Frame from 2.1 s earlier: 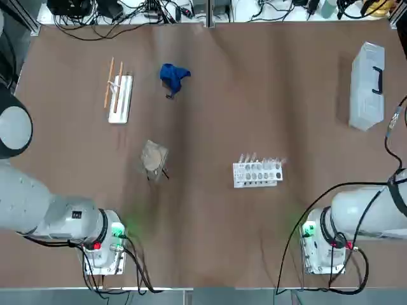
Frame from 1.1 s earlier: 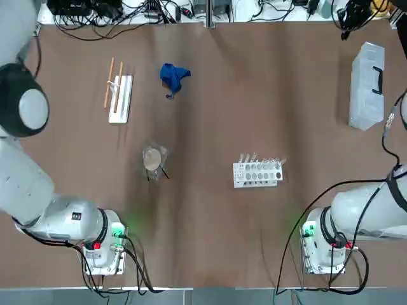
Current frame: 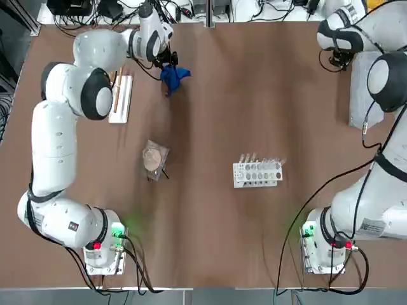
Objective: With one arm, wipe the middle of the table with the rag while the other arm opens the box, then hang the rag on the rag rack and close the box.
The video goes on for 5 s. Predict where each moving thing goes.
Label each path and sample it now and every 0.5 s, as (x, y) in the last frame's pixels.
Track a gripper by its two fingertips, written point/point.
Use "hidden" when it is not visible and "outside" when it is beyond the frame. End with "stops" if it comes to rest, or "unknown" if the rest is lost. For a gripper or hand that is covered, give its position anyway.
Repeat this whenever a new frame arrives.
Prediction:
blue rag: (173, 78) (183, 80) (199, 86) (209, 81) (225, 70) (240, 67) (238, 76) (230, 79) (225, 77) (226, 79) (237, 89)
clear plastic box with hinged lid: (368, 86) (368, 86) (368, 86) (368, 86) (368, 85) (375, 86) (380, 87) stops
left gripper: (163, 71)/(176, 69) (175, 72)/(179, 71) (194, 78)/(197, 76) (203, 71)/(206, 69) (219, 58)/(222, 56) (235, 55)/(238, 53) (233, 65)/(236, 63) (224, 70)/(228, 68) (218, 69)/(221, 67) (220, 73)/(223, 72) (234, 87)/(237, 85)
right gripper: (343, 71)/(345, 70) (353, 78)/(355, 77) (352, 81)/(355, 81) (357, 82)/(360, 82) (366, 80)/(369, 79) (391, 84)/(393, 83) (401, 87)/(404, 86) (386, 71)/(394, 69) (363, 43)/(380, 39) (351, 24)/(373, 20) (353, 20)/(376, 17)

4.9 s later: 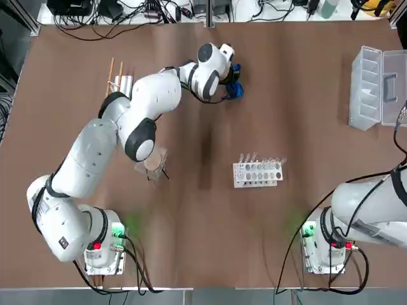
blue rag: (234, 85) (248, 105) (247, 112) (213, 94) (180, 77) (136, 67) (110, 67) (105, 70) (111, 69) (114, 71) (114, 73)
left gripper: (231, 83)/(234, 81) (245, 100)/(249, 98) (244, 107)/(247, 105) (210, 85)/(213, 83) (177, 62)/(180, 62) (131, 52)/(134, 51) (104, 50)/(107, 50) (98, 52)/(101, 51) (105, 52)/(109, 51) (110, 56)/(114, 55) (110, 60)/(113, 59)

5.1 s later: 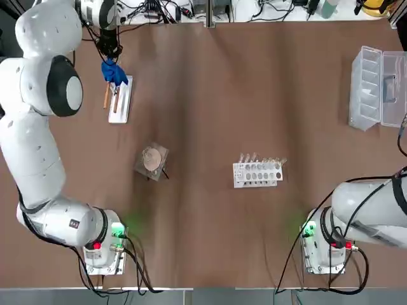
clear plastic box with hinged lid: (380, 88) (380, 88) (380, 88) (380, 88) (380, 88) (380, 88) (380, 88) (380, 88) (376, 86) (368, 85) (368, 86)
left gripper: (109, 60)/(113, 60) (109, 61)/(113, 61) (106, 62)/(115, 62) (102, 62)/(118, 62) (102, 46)/(121, 47) outside outside outside outside outside outside
right gripper: (356, 15)/(382, 13) (356, 15)/(382, 13) (365, 17)/(382, 16) (376, 20)/(382, 20) outside outside outside outside outside (380, 76)/(380, 79) (372, 67)/(372, 71)

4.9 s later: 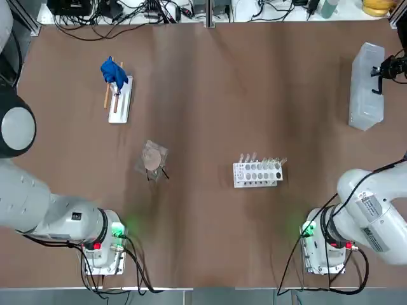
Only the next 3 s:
right gripper: (371, 72)/(371, 76) (373, 47)/(375, 51) (356, 8)/(375, 9) (346, 8)/(368, 5) (344, 12)/(368, 7) (345, 15)/(369, 13) (344, 17)/(368, 17)

